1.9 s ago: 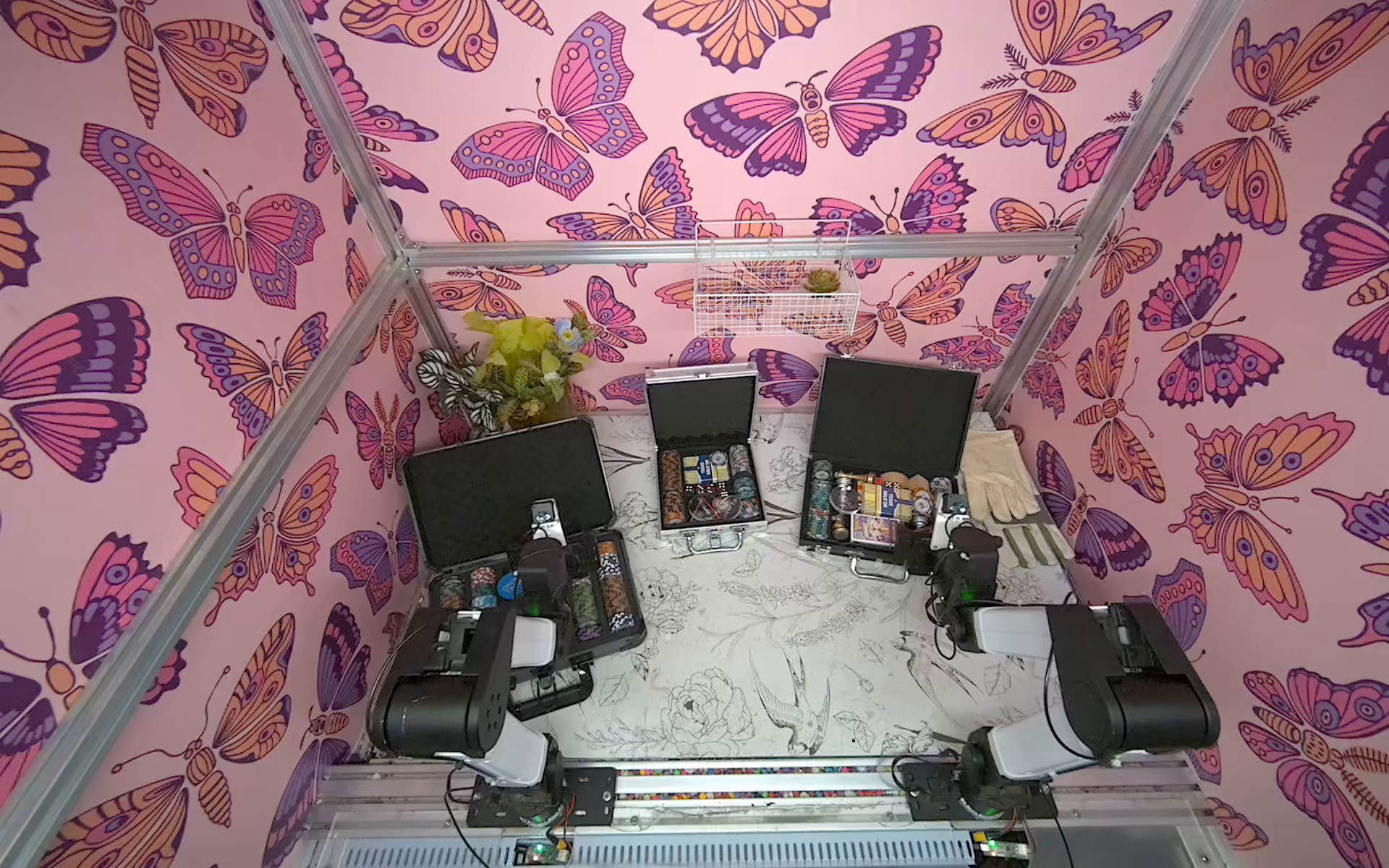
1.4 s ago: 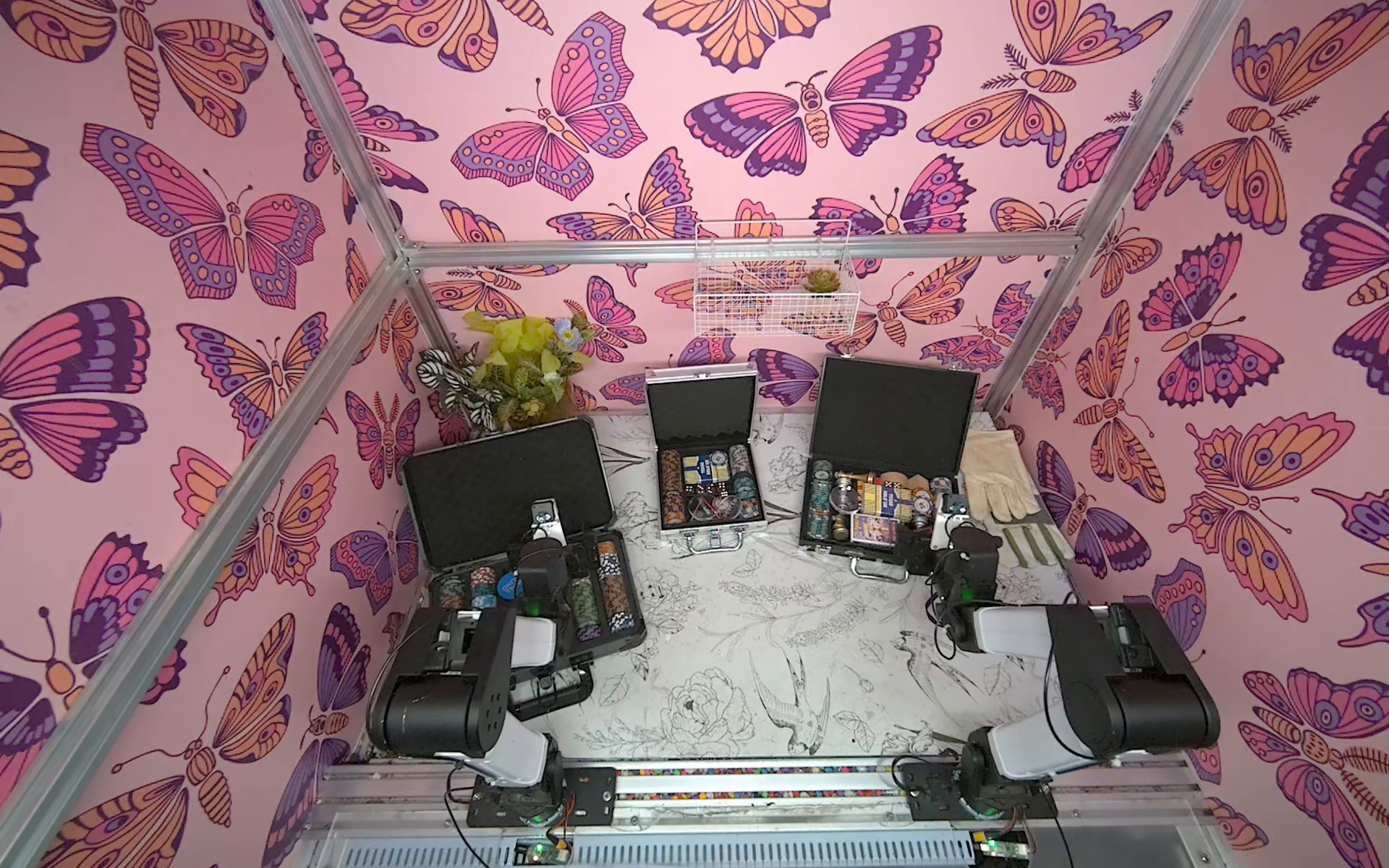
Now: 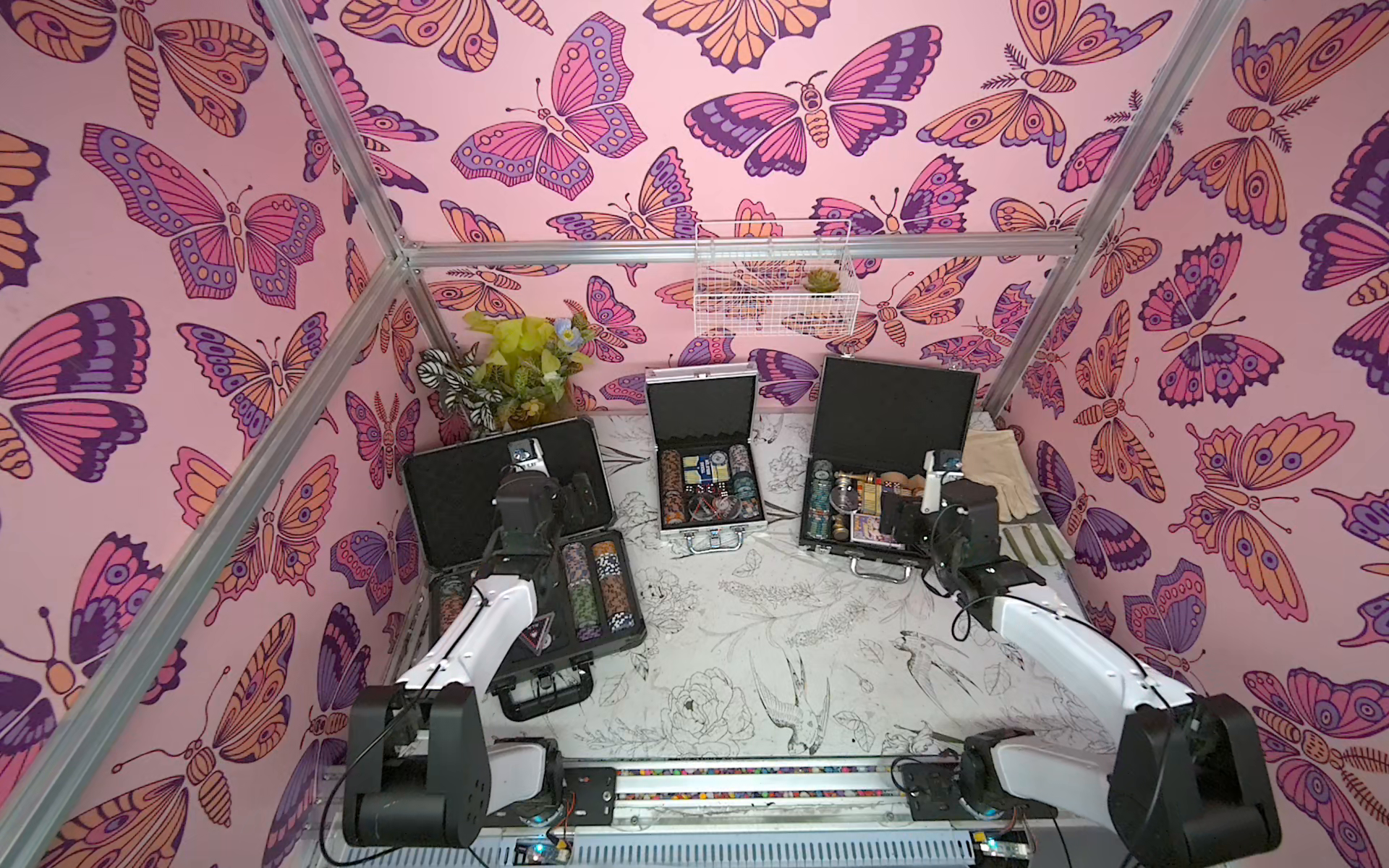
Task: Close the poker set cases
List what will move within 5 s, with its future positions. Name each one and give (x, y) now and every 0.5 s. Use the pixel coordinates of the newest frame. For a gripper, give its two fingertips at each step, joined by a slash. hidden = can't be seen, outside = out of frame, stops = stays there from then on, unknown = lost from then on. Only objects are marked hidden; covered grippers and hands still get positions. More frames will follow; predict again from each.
medium black poker case with silver handle: (885, 464) (885, 464) (885, 464) (884, 467) (883, 469) (870, 487) stops
robot's left gripper: (526, 488)/(581, 475) (618, 535)/(671, 526) (647, 554)/(700, 548) stops
robot's right gripper: (882, 496)/(932, 500) (846, 558)/(873, 559) (846, 563)/(862, 564) (847, 562)/(857, 562) (843, 568)/(853, 569) (827, 594)/(837, 595) (816, 610)/(841, 612) (816, 539)/(850, 546) (860, 410)/(880, 433) (874, 391)/(885, 415) (885, 385)/(893, 405)

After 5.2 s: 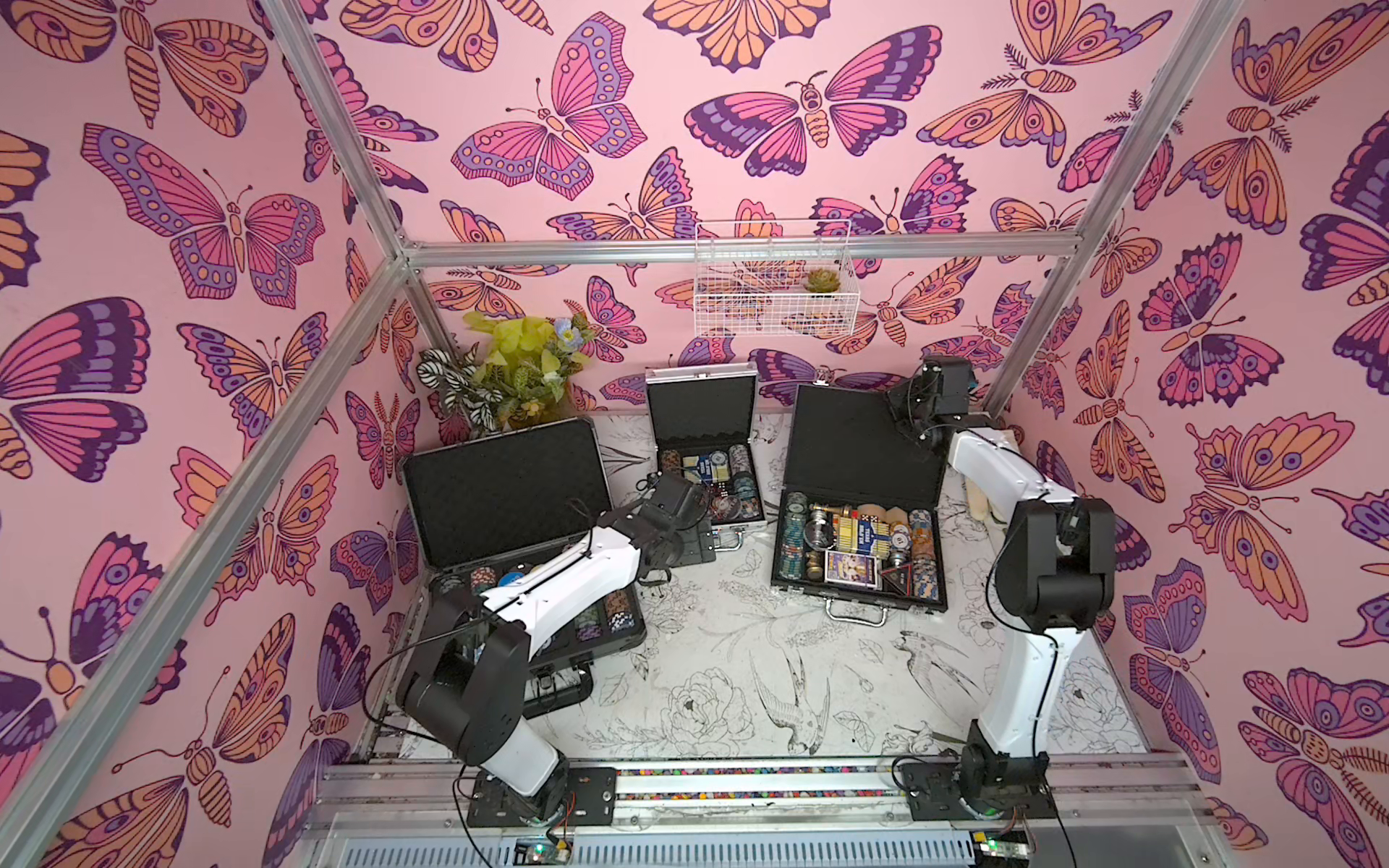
robot's left gripper: (651, 551)/(704, 542) (651, 551)/(704, 542) (651, 551)/(704, 542) (668, 545)/(719, 538) (725, 524)/(767, 522) (744, 505)/(775, 505) (725, 535)/(762, 535) (709, 539)/(748, 537) (702, 542)/(742, 541) stops
robot's right gripper: (888, 389)/(893, 405) (890, 390)/(892, 397) (895, 393)/(897, 399) (899, 411)/(901, 417) (906, 456)/(909, 460) (932, 465)/(947, 480) (917, 426)/(928, 443) (899, 397)/(907, 416) (884, 389)/(891, 408) stops

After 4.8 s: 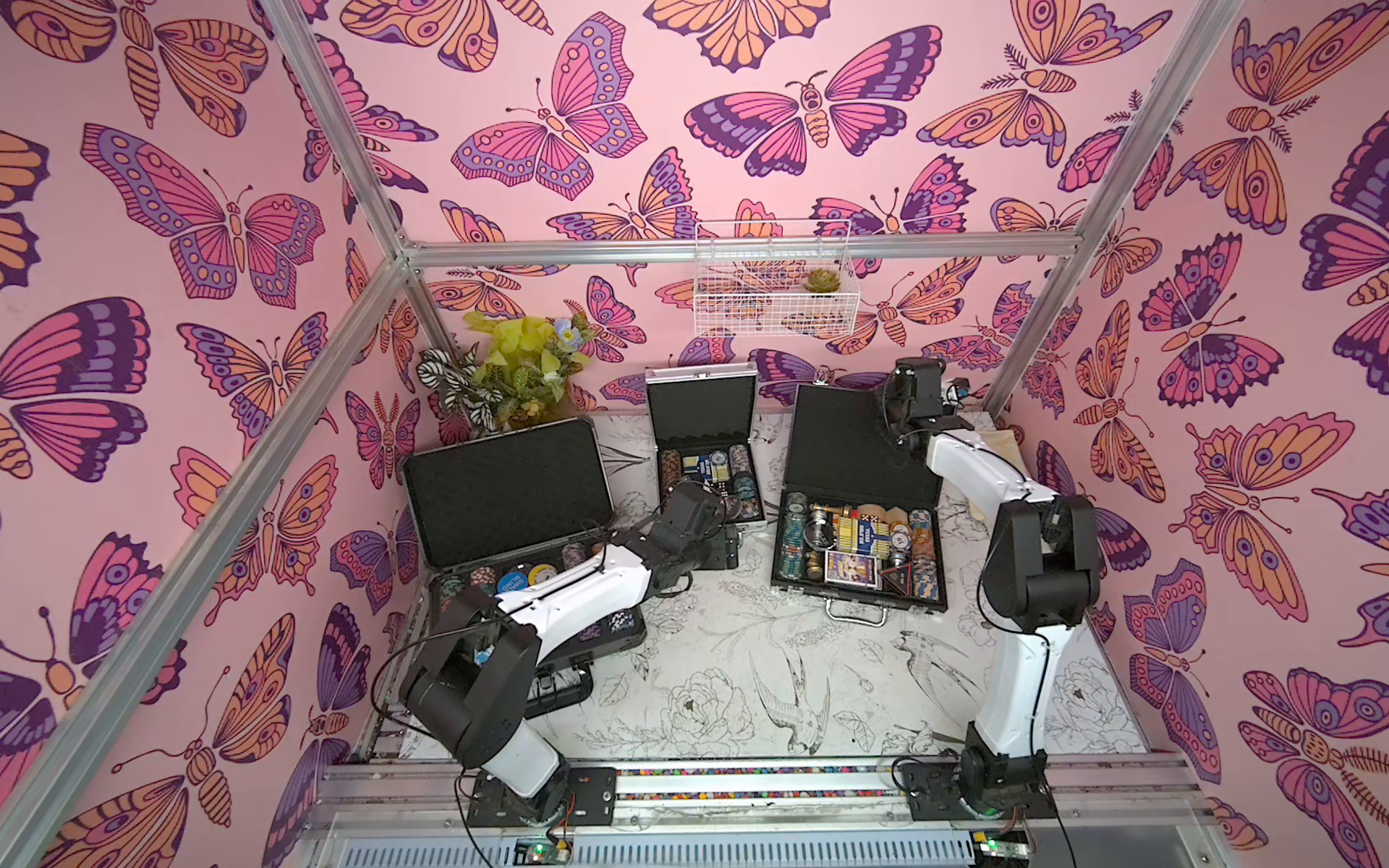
medium black poker case with silver handle: (864, 495) (864, 495) (864, 495) (864, 495) (864, 495) (864, 495) (864, 495) (864, 495) (864, 498) (861, 508) (861, 527)
robot's left gripper: (697, 543)/(737, 541) (693, 542)/(733, 540) (693, 539)/(734, 538) (718, 518)/(757, 516) (748, 498)/(783, 499) (769, 463)/(795, 466) (780, 450)/(800, 451) (792, 449)/(799, 450) (792, 452)/(796, 453) (785, 465)/(788, 466) (783, 482)/(786, 484)
robot's right gripper: (887, 390)/(890, 401) (888, 391)/(889, 396) (892, 394)/(893, 399) (898, 410)/(899, 415) (895, 438)/(896, 439) (892, 462)/(900, 469) (880, 497)/(888, 503) (878, 501)/(885, 505) (891, 520)/(898, 524) (904, 531)/(911, 536) (906, 556)/(912, 562)

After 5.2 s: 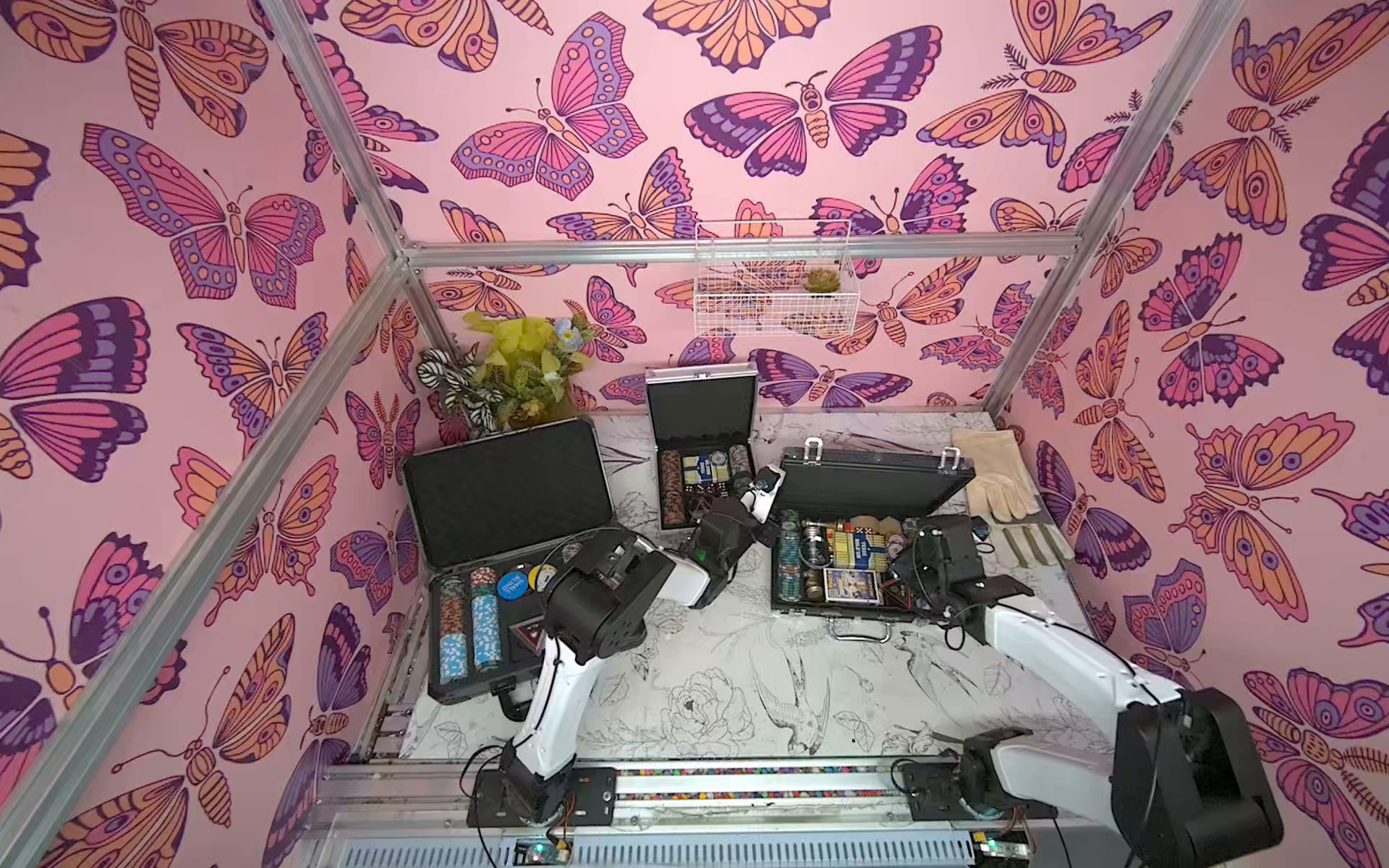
medium black poker case with silver handle: (862, 534) (864, 547) (864, 549) (864, 553) (864, 559) (864, 569) stops
robot's left gripper: (782, 489)/(785, 491) (778, 505)/(781, 507) (776, 508)/(780, 510) (773, 511)/(781, 517) (764, 518)/(782, 533) (735, 510)/(760, 523) (737, 486)/(761, 490) (752, 496)/(774, 500) (755, 500)/(776, 504) (768, 522)/(790, 528) (762, 560)/(786, 563)
robot's right gripper: (906, 560)/(912, 566) (907, 575)/(913, 582) (930, 590)/(934, 599) (933, 574)/(937, 584) (931, 553)/(935, 563) (930, 556)/(934, 567) (935, 580)/(944, 599) (944, 588)/(963, 609) (985, 606)/(1005, 629) (966, 573)/(986, 590) (940, 570)/(968, 591)

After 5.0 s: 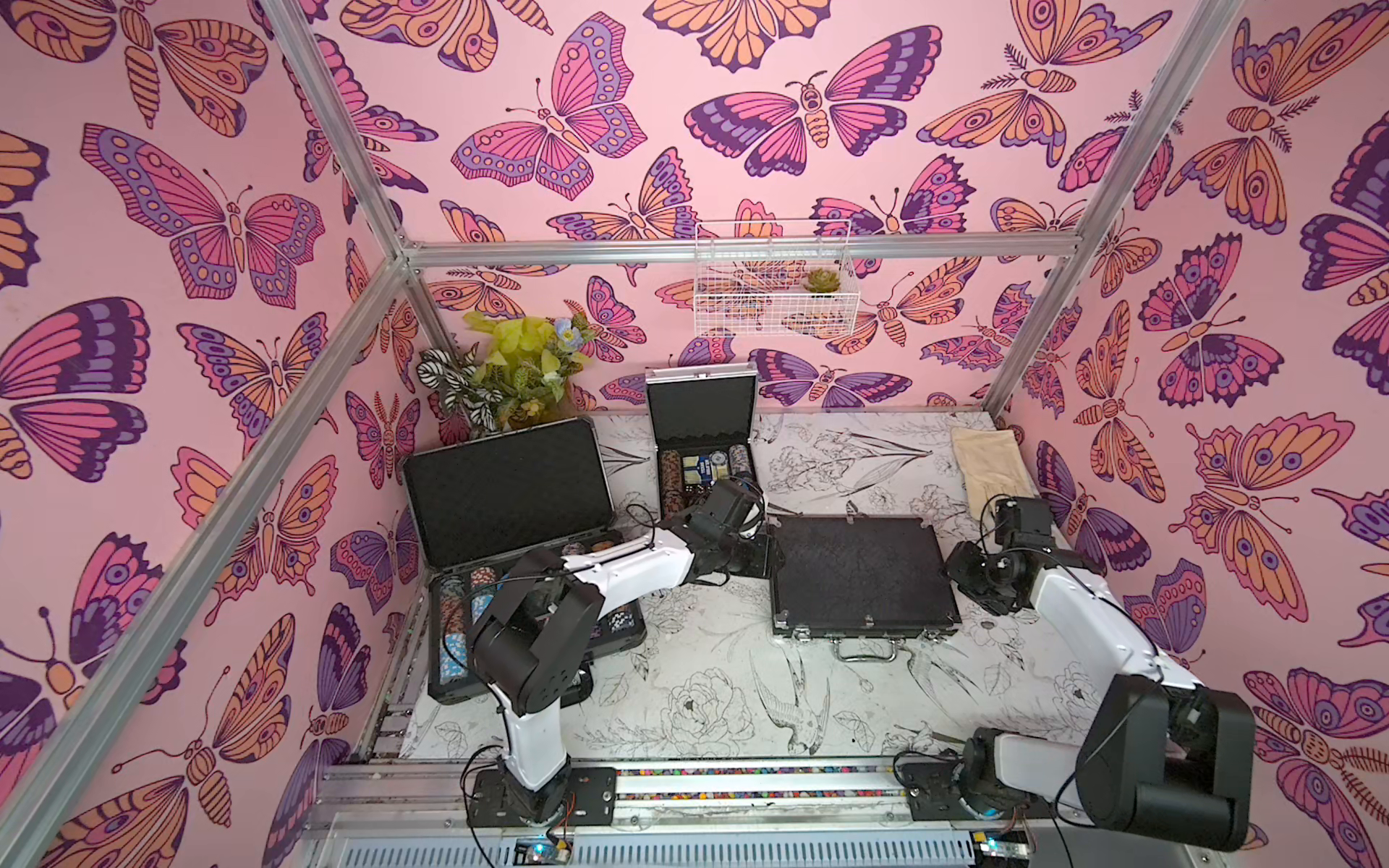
medium black poker case with silver handle: (862, 577) (866, 577) (872, 562) (865, 541) (857, 529) stops
robot's left gripper: (762, 560)/(786, 563) (777, 574)/(798, 574) (794, 552)/(815, 553) (786, 516)/(806, 515) (780, 509)/(801, 509) (778, 501)/(797, 503) (775, 549)/(793, 552) (781, 554)/(799, 557) (779, 572)/(797, 576) (772, 585)/(788, 588) (790, 551)/(801, 553)
robot's right gripper: (940, 570)/(968, 591) (940, 577)/(968, 600) (941, 565)/(967, 586) (921, 531)/(945, 548) (916, 523)/(941, 540) (890, 493)/(907, 500) (820, 515)/(823, 516) (818, 529)/(819, 529) stops

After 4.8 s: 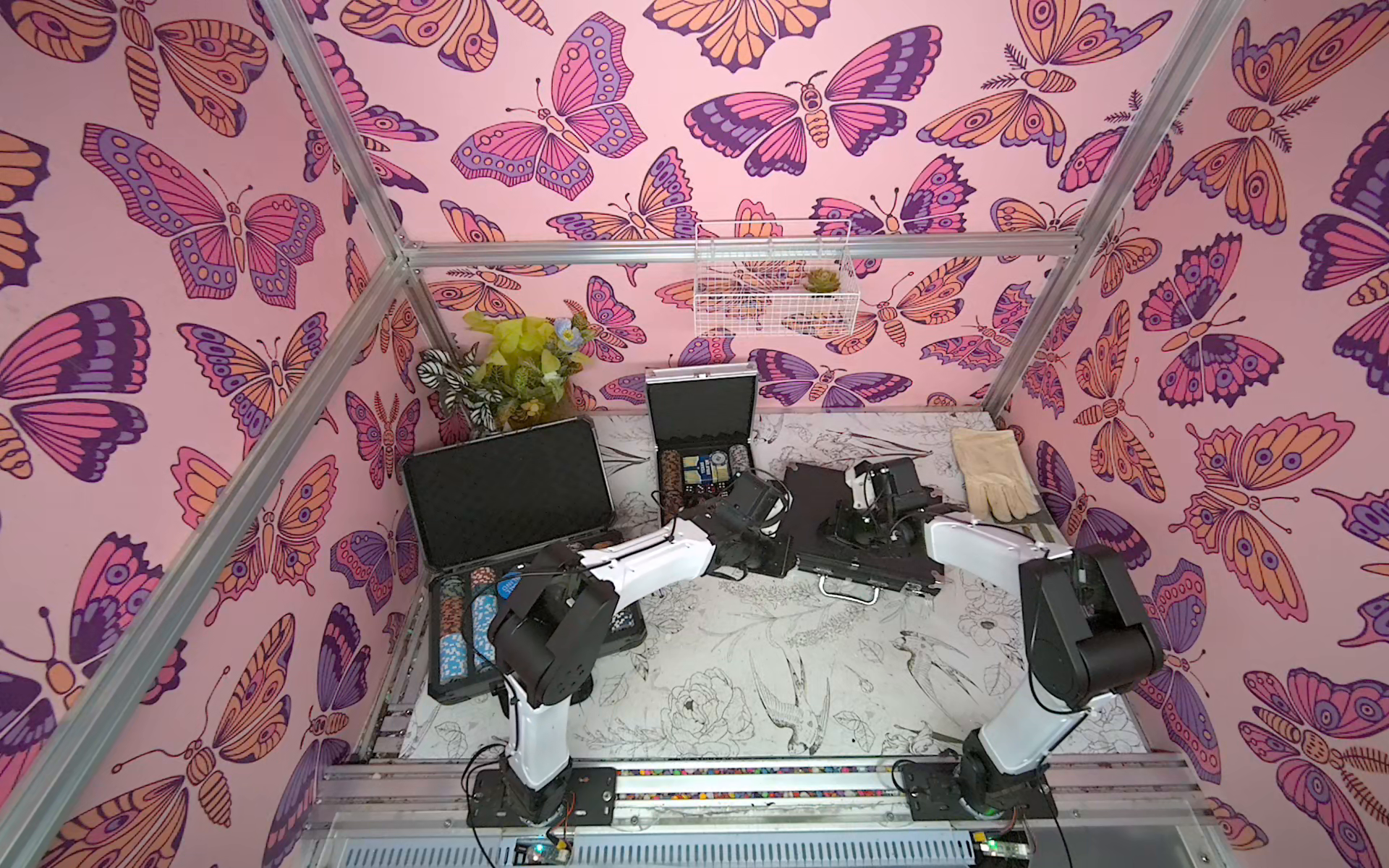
robot's left gripper: (784, 561)/(797, 563) (793, 558)/(801, 560) (797, 564)/(803, 565) (796, 566)/(798, 566) (796, 568)/(796, 568) (777, 581)/(778, 582) (774, 551)/(794, 573) (789, 530)/(798, 583) stops

